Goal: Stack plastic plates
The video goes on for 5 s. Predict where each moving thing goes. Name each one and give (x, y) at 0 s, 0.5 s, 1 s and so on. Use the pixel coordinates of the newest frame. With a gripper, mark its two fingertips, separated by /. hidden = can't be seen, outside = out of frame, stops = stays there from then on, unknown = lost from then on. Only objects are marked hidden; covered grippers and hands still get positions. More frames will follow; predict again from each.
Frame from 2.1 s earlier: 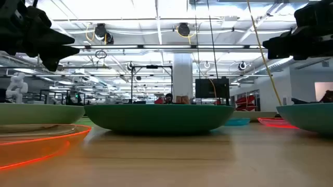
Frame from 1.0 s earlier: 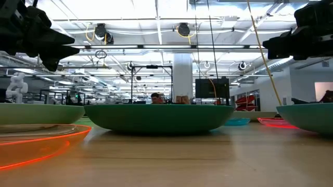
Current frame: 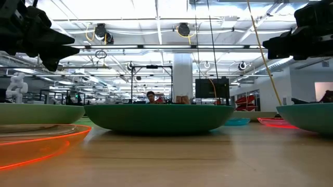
robot's left gripper: (78, 50)/(73, 41) (79, 43)/(74, 32) (80, 28)/(74, 18) (77, 10)/outside (74, 1)/outside (74, 5)/outside (74, 4)/outside outside outside outside outside
robot's right gripper: (265, 52)/(264, 52) (258, 47)/(257, 47) (247, 35)/(247, 36) (228, 38)/(228, 38) (209, 42)/(209, 43) (208, 38)/(208, 39) (214, 56)/(214, 56) (243, 87)/(244, 87) (195, 79)/(195, 79) (171, 76)/(171, 76) (136, 84)/(138, 85)

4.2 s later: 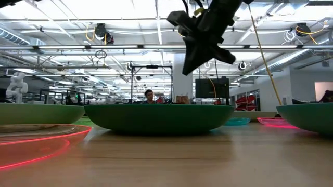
dark green plate: (159, 118) (159, 118) (159, 118) (157, 117) (157, 117) (157, 117) (157, 117) (157, 117) (157, 117) (148, 117) (165, 80)
robot's right gripper: (182, 73)/(182, 73) (154, 81)/(155, 81) (136, 87)/(144, 87) (156, 116)/(162, 115) (160, 104)/(165, 102) (166, 107)/(171, 107) (164, 106)/(169, 106) (166, 110)/(172, 110) (166, 113)/(170, 113) (167, 112)/(167, 112) (174, 69)/(174, 69)

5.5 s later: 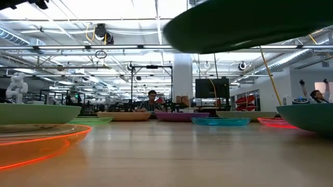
dark green plate: (250, 24) (278, 63) (300, 77) (307, 94) (310, 111) (308, 110) (306, 109) stops
robot's left gripper: outside outside outside outside outside outside outside outside (93, 31)/(90, 22) (84, 54)/(81, 43) (90, 61)/(87, 51)
robot's right gripper: (238, 37)/(238, 37) (305, 59)/(305, 59) (321, 70)/(320, 71) (326, 70)/(326, 72) (322, 91)/(322, 91) outside outside (271, 84)/(271, 84) (215, 58)/(215, 58) (202, 63)/(202, 63) (212, 81)/(212, 81)

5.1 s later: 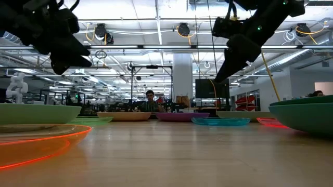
light green plate: (36, 114) (36, 114) (36, 114) (36, 114) (36, 114) (36, 114) (35, 114) (45, 104) (62, 88) (80, 71) (110, 58)
robot's left gripper: (92, 63)/(90, 53) (86, 75)/(77, 72) (81, 100)/(64, 101) (88, 101)/(72, 101) (85, 116)/(68, 116) (84, 118)/(66, 118) (76, 118)/(67, 118) (67, 117)/(65, 117) (68, 100)/(67, 100) (91, 52)/(90, 52) (115, 24)/(115, 24)
robot's right gripper: (215, 82)/(215, 82) (219, 63)/(219, 63) (221, 65)/(221, 65) (221, 64)/(221, 64) (221, 64)/(221, 64) (221, 64)/(221, 64) (221, 64)/(221, 64) (221, 64)/(221, 64) (219, 63)/(219, 63) (215, 67)/(215, 67) (200, 61)/(200, 61)

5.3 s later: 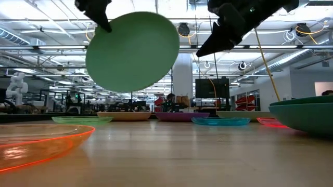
light green plate: (133, 52) (135, 47) (147, 40) (150, 41) (160, 40) (172, 40) (284, 26) (303, 73) (305, 81) (305, 82) (305, 85)
robot's left gripper: (110, 33)/(110, 33) (109, 30)/(109, 30) (116, 27)/(117, 27) (119, 27)/(119, 27) (119, 23)/(124, 24) (117, 3)/(118, 1) outside outside stops
robot's right gripper: (196, 54)/(196, 54) (180, 38)/(184, 44) (180, 35)/(185, 41) (184, 38)/(185, 39) (184, 35)/(185, 36) (206, 41)/(207, 42) (308, 37)/(307, 39) outside outside outside outside

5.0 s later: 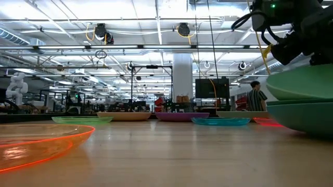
light green plate: (305, 85) (304, 91) (304, 96) stops
robot's left gripper: outside outside outside (108, 4)/(107, 1) (100, 29)/(98, 28) (101, 41)/(100, 43) (109, 40)/(110, 44) (99, 41)/(99, 45) (93, 24)/(94, 25) (87, 22)/(89, 21) (86, 22)/(88, 22)
robot's right gripper: outside outside outside (316, 81)/(319, 88) (240, 67)/(243, 73) (204, 58)/(208, 65) (183, 64)/(188, 68) (170, 84)/(174, 84) (161, 84)/(165, 85) (163, 94)/(167, 93) (170, 103)/(173, 100)

